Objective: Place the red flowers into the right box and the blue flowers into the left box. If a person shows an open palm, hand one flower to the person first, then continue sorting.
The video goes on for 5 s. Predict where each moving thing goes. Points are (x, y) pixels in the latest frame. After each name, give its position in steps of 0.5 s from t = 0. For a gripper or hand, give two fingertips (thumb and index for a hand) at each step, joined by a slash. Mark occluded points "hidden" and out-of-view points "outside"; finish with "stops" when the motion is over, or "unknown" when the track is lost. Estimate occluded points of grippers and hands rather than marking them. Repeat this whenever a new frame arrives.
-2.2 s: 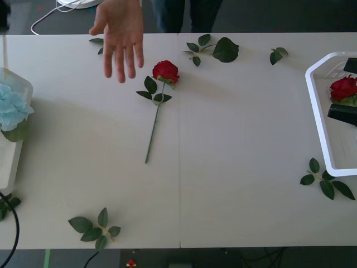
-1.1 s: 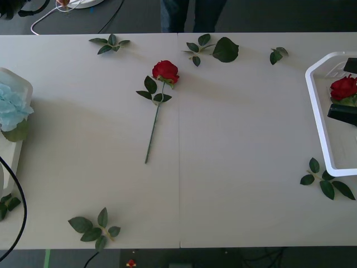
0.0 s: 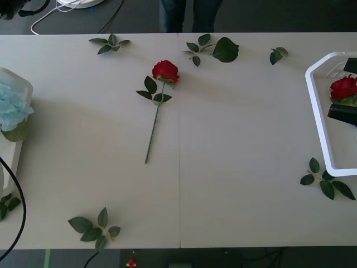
red rose with long stem: (158, 106) (158, 106) (158, 106) (158, 106) (158, 106) (158, 106) (158, 106) (157, 106) (151, 104) (141, 101) (119, 90)
left gripper: outside outside outside outside (153, 93)/(140, 82) (162, 106)/(145, 97) (170, 114)/(151, 105) (166, 114)/(151, 108) (153, 107)/(149, 104) (143, 104)/(139, 101) (121, 94)/(118, 91)
human hand: outside outside outside outside outside outside (189, 20)/(190, 44) (195, 10)/(191, 61) (195, 22)/(192, 67) (196, 30)/(194, 73) (192, 29)/(191, 71)

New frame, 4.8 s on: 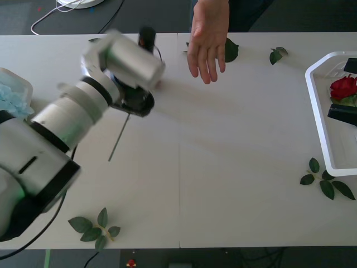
red rose with long stem: (136, 98) (95, 77) (68, 54) (100, 29) (156, 11) (229, 27) (261, 30) (261, 30) (262, 30) (264, 27) (274, 21)
left gripper: (137, 102)/(133, 99) (98, 82)/(95, 79) (73, 59)/(71, 56) (103, 26)/(100, 24) (160, 4)/(156, 3) (233, 27)/(230, 30) (266, 35)/(262, 37) (266, 36)/(262, 37) (267, 35)/(263, 37) (269, 35)/(261, 34) (280, 40)/(253, 30)
right gripper: (329, 111)/(345, 65) (331, 116)/(345, 72) (334, 120)/(345, 78) (335, 124)/(342, 81) (332, 131)/(334, 85) (303, 129)/(296, 82) (263, 115)/(259, 76) (250, 107)/(248, 83) (243, 96)/(242, 88) (244, 92)/(244, 88) (252, 84)/(251, 80)
human hand: (196, 35)/(195, 76) (187, 19)/(185, 64) (178, 8)/(176, 52) (168, 16)/(169, 44) (163, 19)/(166, 39) (167, 7)/(169, 37) (165, 20)/(167, 47) (153, 24)/(158, 56) (146, 27)/(153, 60) (148, 26)/(155, 59) (155, 20)/(162, 52)

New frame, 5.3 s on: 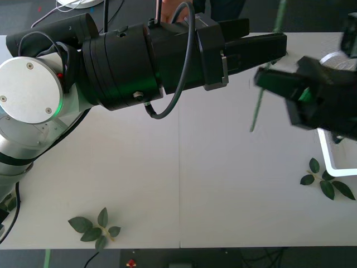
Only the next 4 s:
red rose with long stem: (279, 18) (315, 3) (288, 2) (262, 3) hidden hidden hidden hidden hidden
left gripper: (287, 44)/(249, 27) (287, 44)/(249, 27) (287, 44)/(249, 27) (287, 44)/(249, 27) (284, 43)/(247, 27) (268, 42)/(236, 26) (220, 59)/(195, 41) (151, 88)/(133, 67) (95, 112)/(84, 88)
right gripper: (257, 79)/(256, 75) (293, 47)/(295, 44) (278, 25)/(281, 21) (256, 8)/(262, 3) (240, 16)/(259, 4) (250, 40)/(265, 19) (273, 66)/(281, 39) (306, 93)/(304, 63) (332, 116)/(322, 82)
human hand: (159, 17)/(166, 47) (171, 17)/(180, 42) (269, 14)/(260, 20) (277, 2)/(264, 4) outside outside outside outside outside

